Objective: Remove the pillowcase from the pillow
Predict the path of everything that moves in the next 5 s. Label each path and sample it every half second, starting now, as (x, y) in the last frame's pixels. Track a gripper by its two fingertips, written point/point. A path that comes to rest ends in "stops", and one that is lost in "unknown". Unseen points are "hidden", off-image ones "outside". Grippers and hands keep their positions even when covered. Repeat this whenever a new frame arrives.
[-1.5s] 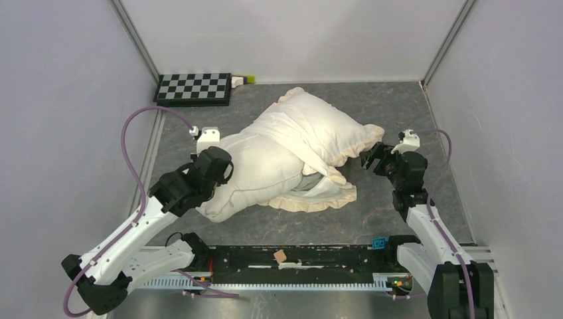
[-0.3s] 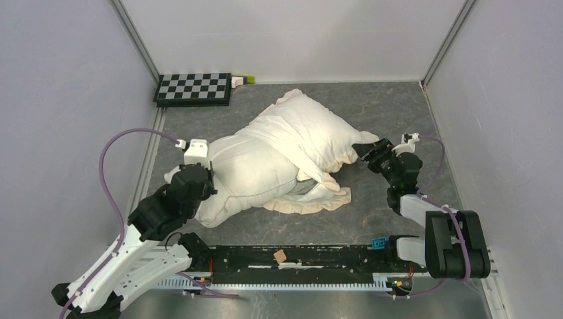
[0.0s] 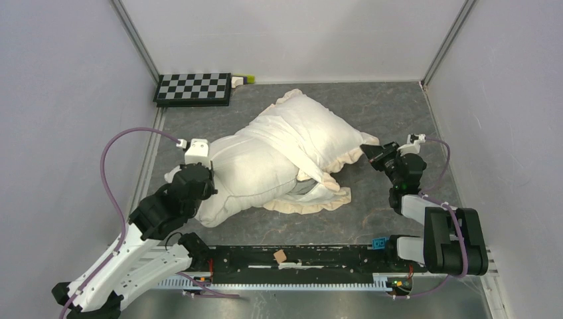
white pillow: (269, 159) (266, 162) (264, 164) (259, 168) (252, 174) (257, 179) (271, 189) (271, 189) (271, 189) (271, 188) (272, 182)
cream ruffled pillowcase: (308, 148) (315, 156) (322, 164) (325, 170) (326, 175) (333, 180) (341, 182) (340, 182) (337, 182) (329, 177) (324, 157)
robot's left gripper: (211, 171)/(211, 171) (208, 167)/(208, 167) (195, 156)/(195, 156) (183, 151)/(183, 151) (159, 156)/(159, 156) (164, 156)/(187, 147) (212, 152)/(238, 150) (222, 164)/(248, 167) (223, 169)/(248, 172) (216, 161)/(242, 162) (205, 141)/(233, 140)
robot's right gripper: (363, 145)/(363, 145) (398, 157)/(398, 157) (421, 158)/(421, 158) (432, 159)/(432, 159) (436, 161)/(436, 161) (444, 153)/(444, 154) (400, 110)/(417, 121) (352, 126)/(372, 129) (342, 139)/(354, 141) (337, 115)/(337, 115) (345, 73)/(345, 73)

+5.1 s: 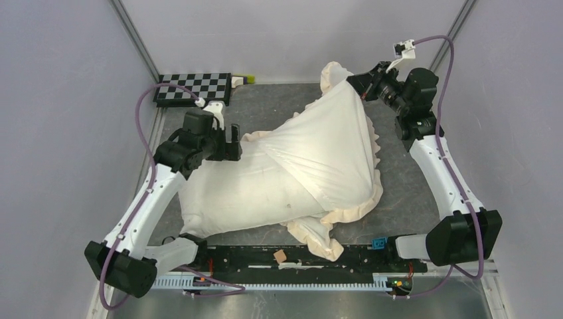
white pillow: (273, 182) (274, 182) (254, 168) (233, 167) (229, 167) (228, 167) (227, 167) (227, 167) (223, 164) (219, 159) (210, 152)
cream ruffled pillowcase: (325, 158) (327, 158) (329, 157) (342, 159) (342, 161) (339, 163) (336, 164) (335, 163) (340, 163) (358, 158) (387, 137)
robot's left gripper: (216, 150)/(242, 151) (243, 165)/(253, 167) (214, 151)/(214, 151) (185, 153)/(185, 153) (188, 154)/(188, 154) (189, 155)/(189, 155) (190, 157)/(190, 157) (190, 157)/(190, 157) (190, 156)/(190, 156) (181, 149)/(181, 149) (183, 118)/(183, 118)
robot's right gripper: (350, 77)/(350, 77) (350, 80)/(350, 80) (391, 99)/(391, 99) (426, 123)/(426, 123) (422, 124)/(422, 124) (380, 121)/(399, 128) (313, 158)/(329, 153) (315, 161)/(317, 161) (364, 141)/(364, 141) (415, 121)/(415, 121) (450, 53)/(450, 53)

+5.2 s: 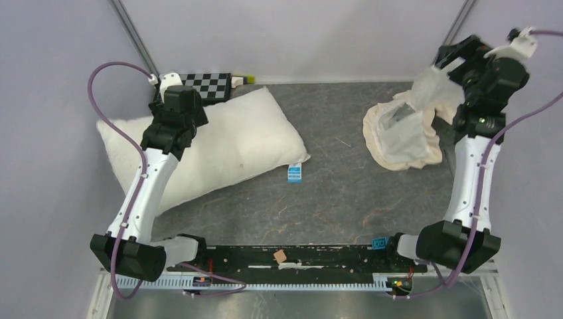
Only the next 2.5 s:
white pillow: (201, 148) (208, 154) (206, 146) (201, 137) (201, 131) (201, 130)
cream ruffled pillowcase: (408, 126) (419, 132) stops
robot's left gripper: (172, 122)/(196, 114) (215, 137)/(242, 136) (210, 193)/(235, 185) (204, 180)/(224, 166) (206, 160)/(226, 156) (204, 154)/(225, 152)
robot's right gripper: (443, 47)/(467, 60) (392, 113)/(415, 121) (385, 127)/(409, 132) (364, 160)/(388, 162) (368, 169)/(394, 165) (377, 158)/(403, 158)

